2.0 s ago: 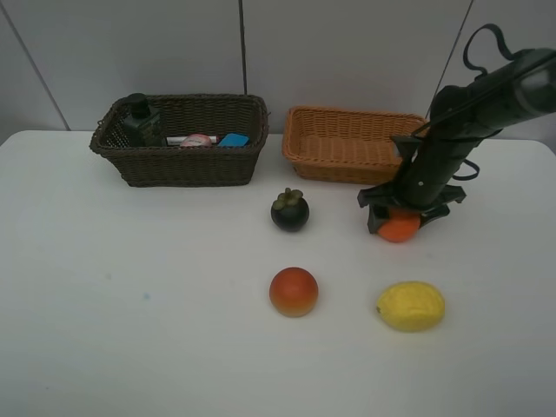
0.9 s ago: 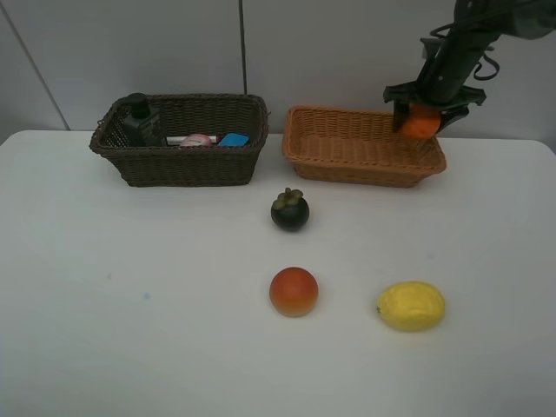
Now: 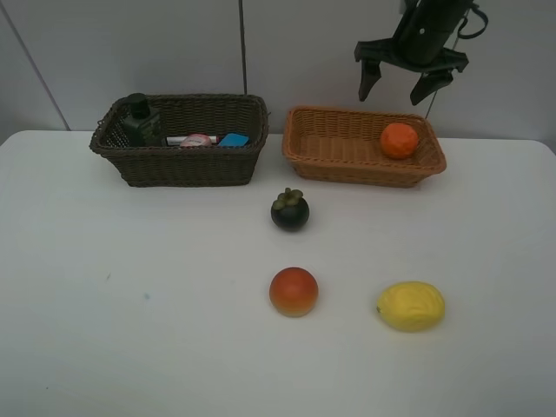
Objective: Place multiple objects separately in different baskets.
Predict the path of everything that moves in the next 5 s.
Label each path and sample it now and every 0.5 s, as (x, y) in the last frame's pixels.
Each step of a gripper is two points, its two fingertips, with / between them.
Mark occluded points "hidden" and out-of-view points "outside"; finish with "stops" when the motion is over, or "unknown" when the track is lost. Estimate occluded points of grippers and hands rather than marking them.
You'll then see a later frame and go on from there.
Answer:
dark mangosteen: (290, 211) (290, 211) (291, 211) (294, 210) (299, 198) (321, 152) (374, 116) (369, 145) stops
black robot gripper: (361, 100)/(414, 104) (310, 167)/(359, 159) (272, 221)/(319, 203) (278, 232)/(319, 212) (282, 220)/(316, 203) (301, 171)/(336, 159) (353, 124)/(392, 124) (356, 135)/(404, 137) (377, 167)/(423, 166) (417, 286)/(429, 260) (420, 316)/(424, 283)

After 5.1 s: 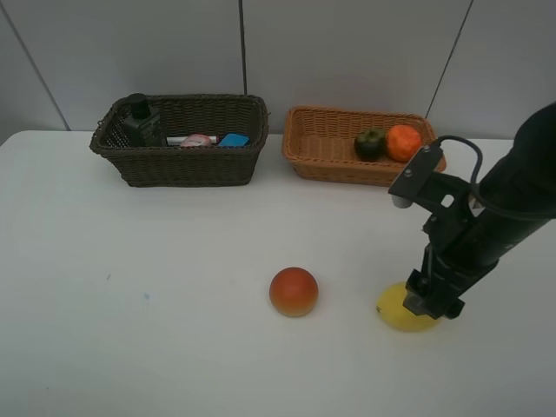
yellow lemon: (411, 306) (411, 306) (411, 306) (411, 306) (410, 307) (412, 306) (406, 247) (381, 151) (357, 107) (342, 120) (327, 139)
black robot gripper: (418, 315)/(422, 282) (418, 325)/(424, 289) (406, 335)/(418, 294) (398, 344)/(415, 299) (398, 348)/(415, 301) (402, 346)/(418, 302) (392, 287)/(415, 245) (361, 183)/(393, 150) (335, 127)/(371, 107) (328, 120)/(368, 106) (339, 132)/(386, 129)

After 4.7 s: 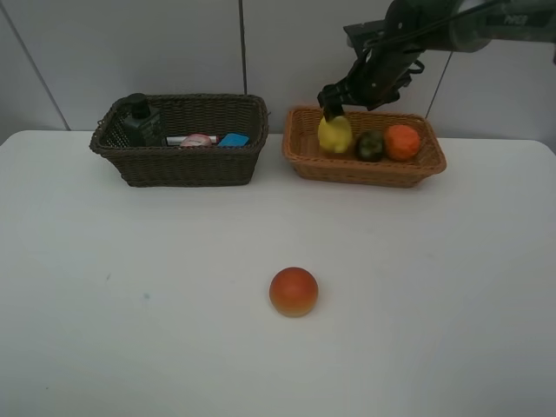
dark mangosteen: (370, 147) (358, 144) (358, 144) (358, 144) (358, 144) hidden hidden hidden hidden (358, 144) (357, 144)
yellow lemon: (334, 135) (323, 141) (323, 141) hidden hidden hidden hidden hidden hidden (323, 141) (323, 141)
red-orange peach: (294, 291) (294, 291) (294, 291) (294, 291) (294, 291) (292, 292) (288, 293) (286, 287) (286, 269) (314, 206) (371, 122)
black robot gripper: (328, 121)/(370, 109) (343, 139)/(392, 140) (307, 169)/(364, 171) (271, 301)/(327, 269) (258, 296)/(314, 267) (257, 302)/(311, 273) (262, 314)/(314, 284) (266, 315)/(315, 286) (267, 297)/(311, 271) (294, 228)/(335, 211) (354, 119)/(397, 117)

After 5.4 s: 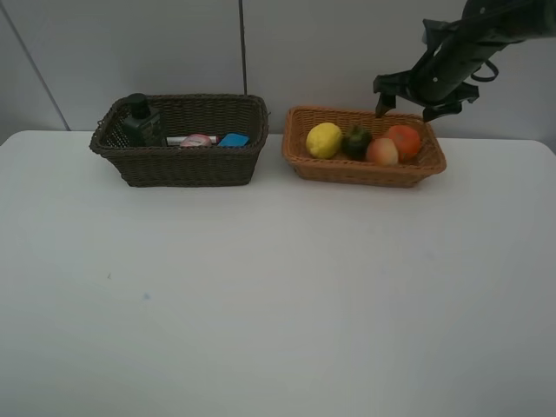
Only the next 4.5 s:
black robot gripper: (378, 116)/(426, 121) (408, 116)/(460, 119) (486, 134)/(535, 138) outside outside outside outside outside outside outside

